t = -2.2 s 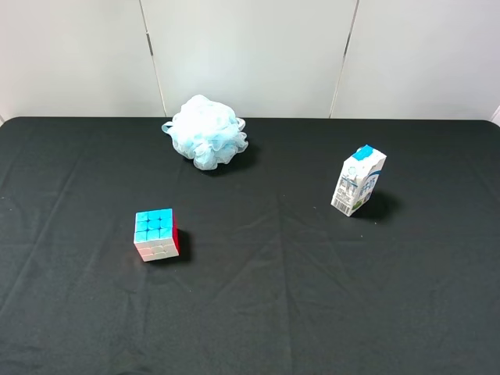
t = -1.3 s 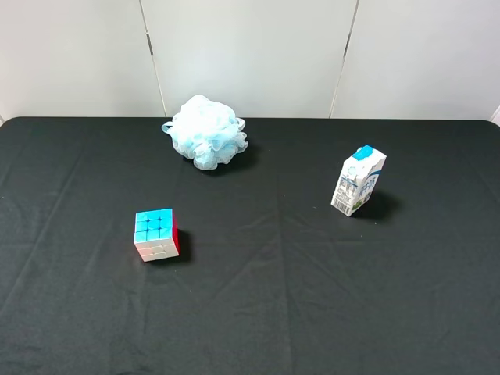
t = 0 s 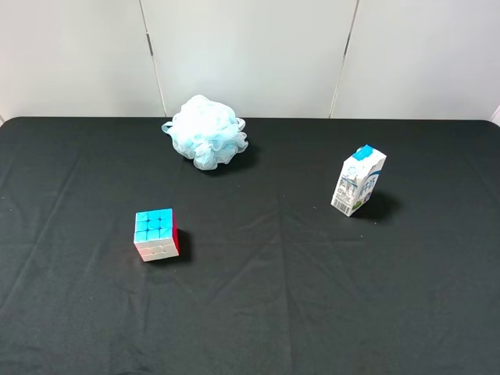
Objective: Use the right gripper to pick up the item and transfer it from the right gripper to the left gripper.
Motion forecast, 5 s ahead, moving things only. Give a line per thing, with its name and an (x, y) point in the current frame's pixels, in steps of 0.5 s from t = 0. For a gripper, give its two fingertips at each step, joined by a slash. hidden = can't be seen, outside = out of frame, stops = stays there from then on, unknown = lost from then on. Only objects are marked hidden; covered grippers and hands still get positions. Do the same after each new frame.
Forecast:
white and blue milk carton: (359, 180) (359, 180) (359, 180) (359, 180) (359, 180) (359, 180) (359, 180) (359, 180) (358, 181) (358, 180) (379, 154)
right gripper: outside outside outside (422, 105)/(498, 102) (388, 110)/(462, 118) (350, 130)/(417, 150) (327, 159)/(387, 183) (326, 166)/(382, 193) (342, 172)/(372, 187) (346, 172)/(369, 184) (366, 145)/(395, 154)

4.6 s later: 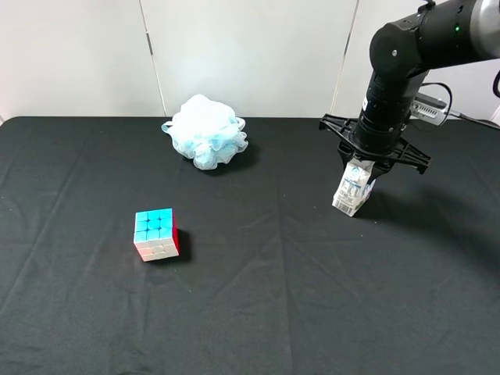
white and blue milk carton: (358, 180) (385, 147) (400, 120) (351, 132) (334, 141) (310, 154) (259, 174) (247, 156) (245, 158) (241, 160) (229, 158)
left gripper: outside outside outside outside outside outside outside outside outside (131, 234)/(98, 159) (195, 246)/(165, 153)
right gripper: (346, 172)/(369, 184) (371, 138)/(402, 146) (383, 112)/(420, 111) (341, 131)/(371, 119) (328, 141)/(353, 125) (308, 157)/(327, 133) (261, 190)/(271, 142) (247, 173)/(257, 128) (246, 175)/(255, 130) (242, 176)/(251, 130) (231, 176)/(238, 124)

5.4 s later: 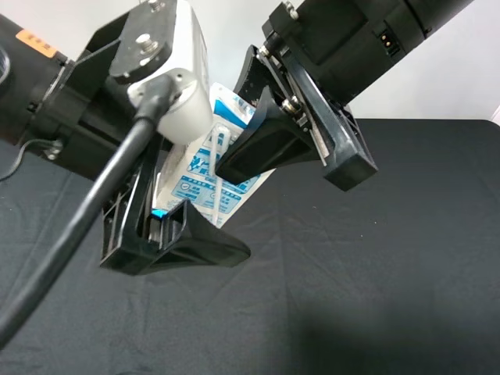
white and blue milk carton: (220, 157) (213, 165) (208, 170) (205, 173) (205, 175) (210, 173) (209, 190) (207, 214) (209, 209) (216, 194) (219, 185)
left gripper: (246, 255)/(219, 148) (237, 260)/(219, 151) (231, 252)/(218, 158) (226, 233)/(216, 168) (226, 234)/(216, 170) (230, 233)/(220, 168) (224, 251)/(216, 182) (214, 277)/(210, 201) (217, 271)/(212, 197) (225, 256)/(219, 183) (230, 246)/(222, 175)
right gripper: (222, 175)/(228, 119) (219, 185)/(223, 124) (215, 190)/(219, 128) (212, 191)/(216, 130) (221, 188)/(226, 98) (247, 170)/(248, 74) (299, 134)/(302, 37) (356, 95)/(363, 0) outside outside outside

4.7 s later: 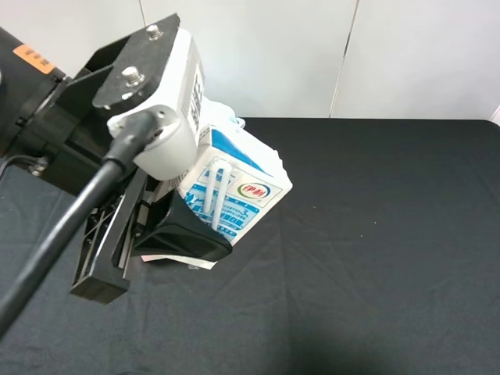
white and blue milk carton: (218, 190) (219, 182) (219, 177) (167, 143) (96, 127) (24, 132) (57, 172) (72, 194) stops
left gripper: (228, 251)/(221, 179) (231, 243)/(222, 172) (230, 237)/(220, 168) (189, 188)/(168, 137) (126, 161)/(88, 130) (58, 158)/(4, 146) (80, 193)/(34, 182) (88, 190)/(30, 187) (45, 128)/(0, 125) outside outside

